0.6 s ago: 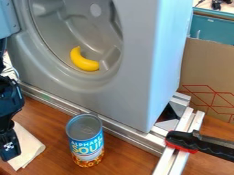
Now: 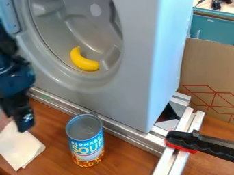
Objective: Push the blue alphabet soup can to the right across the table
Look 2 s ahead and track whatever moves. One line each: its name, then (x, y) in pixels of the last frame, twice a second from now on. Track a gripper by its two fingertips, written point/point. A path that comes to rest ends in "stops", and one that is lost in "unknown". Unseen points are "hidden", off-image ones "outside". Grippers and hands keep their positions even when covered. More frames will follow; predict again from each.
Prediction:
blue alphabet soup can: (86, 141) (86, 141) (93, 144) (104, 150) (125, 159)
black robot gripper: (23, 131)/(7, 116) (41, 130)/(25, 116) (58, 134)/(41, 123) (76, 140)/(59, 131) (96, 149)/(78, 141)

